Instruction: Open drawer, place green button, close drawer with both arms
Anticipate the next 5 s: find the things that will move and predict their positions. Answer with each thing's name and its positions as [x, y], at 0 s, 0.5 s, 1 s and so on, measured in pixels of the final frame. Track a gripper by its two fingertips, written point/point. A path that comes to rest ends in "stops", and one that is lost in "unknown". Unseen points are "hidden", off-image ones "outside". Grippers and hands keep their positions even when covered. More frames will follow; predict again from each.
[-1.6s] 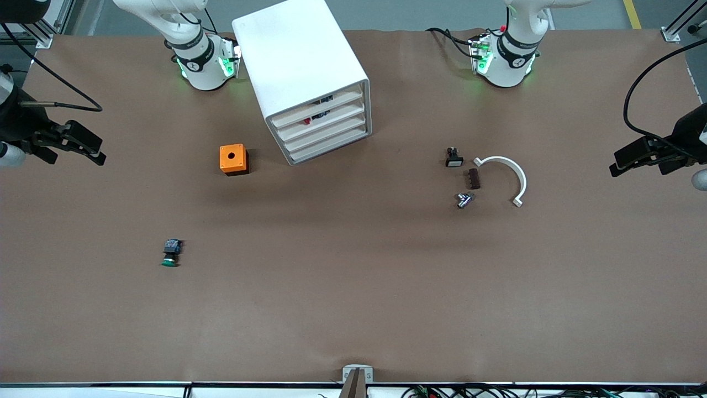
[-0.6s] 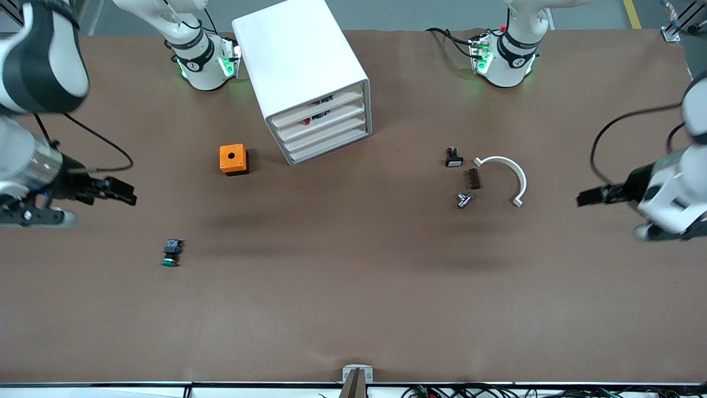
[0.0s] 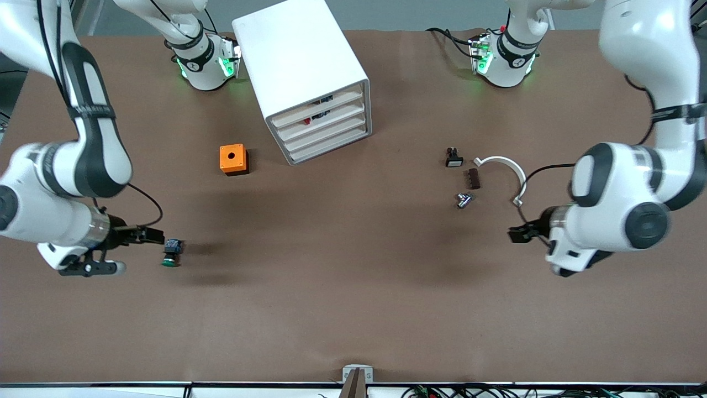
green push button: [172, 252] [172, 252] [172, 252] [171, 253] [170, 254] [173, 246] [179, 235] [187, 223] [205, 203] [234, 181] [277, 164]
white drawer: [308, 96] [308, 96] [308, 96] [308, 96] [308, 96] [308, 96] [308, 96] [308, 96] [312, 103] [322, 124] [325, 132]
robot's left gripper: [513, 231]/[543, 215] [457, 226]/[476, 201] [421, 213]/[427, 183] [381, 190]/[380, 165] [362, 165]/[359, 147] [352, 137]/[350, 127] [350, 125]/[348, 115] [348, 116]/[348, 114] [352, 124]/[352, 122] [363, 147]/[363, 145] [365, 152]/[364, 149]
robot's right gripper: [128, 241]/[161, 240] [144, 256]/[174, 254] [152, 257]/[181, 256] [160, 253]/[183, 252] [165, 251]/[178, 250] [153, 251]/[166, 251] [154, 233]/[168, 235] [185, 216]/[199, 221] [203, 197]/[216, 205] [232, 169]/[244, 181] [284, 153]/[294, 165]

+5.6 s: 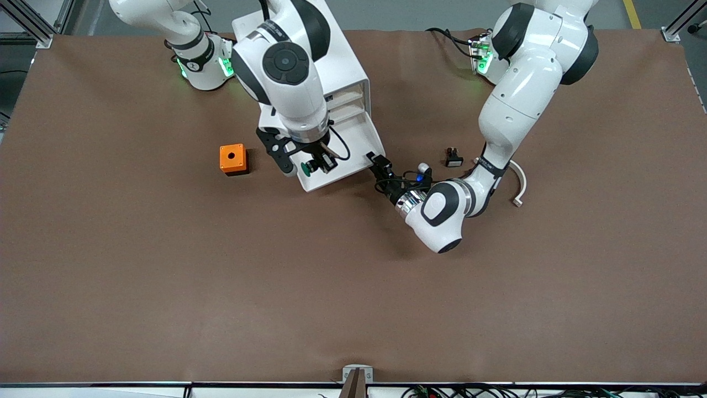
green push button: [316, 165] [330, 165] [337, 166] [339, 168] [339, 168] [339, 168] [339, 168] [339, 168] hidden hidden hidden
white drawer: [327, 136] [327, 136] [327, 136] [327, 136] [327, 136] [327, 136] [327, 136] [327, 136] [327, 136] [324, 128] [315, 109]
robot's left gripper: [369, 164]/[368, 154] [374, 189]/[379, 164] [388, 197]/[400, 170] [403, 217]/[418, 190] [402, 235]/[419, 209] [395, 238]/[415, 214] [376, 233]/[399, 212] [356, 227]/[381, 210] [333, 207]/[359, 194] [319, 182]/[346, 173] [310, 165]/[336, 154]
robot's right gripper: [317, 157]/[326, 169] [333, 158]/[341, 169] [338, 160]/[345, 171] [338, 162]/[346, 173] [328, 159]/[343, 184] [290, 178]/[313, 200] [209, 198]/[238, 214] [143, 201]/[178, 205] [101, 186]/[139, 186] [79, 169]/[119, 170] [59, 167]/[103, 168]

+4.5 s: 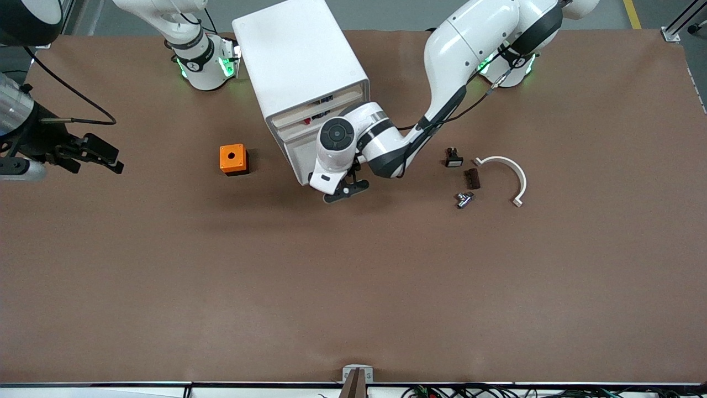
white drawer: [324, 128] [315, 109] [308, 96] stops
robot's left gripper: [319, 182]/[346, 173] [310, 165]/[336, 154] [305, 154]/[329, 141] [304, 153]/[327, 139] [308, 168]/[332, 154] [353, 214]/[380, 198] [450, 232]/[482, 215] [538, 217]/[577, 206] [591, 210]/[632, 204] [614, 212]/[655, 206] [622, 207]/[664, 201]
robot's right gripper: [79, 169]/[119, 170] [59, 167]/[103, 168] [60, 168]/[104, 169] [61, 168]/[105, 169] [63, 168]/[106, 170] [62, 168]/[106, 169] [59, 165]/[104, 166] [59, 164]/[104, 165] [59, 163]/[104, 164] [56, 161]/[101, 162] [54, 159]/[99, 160]

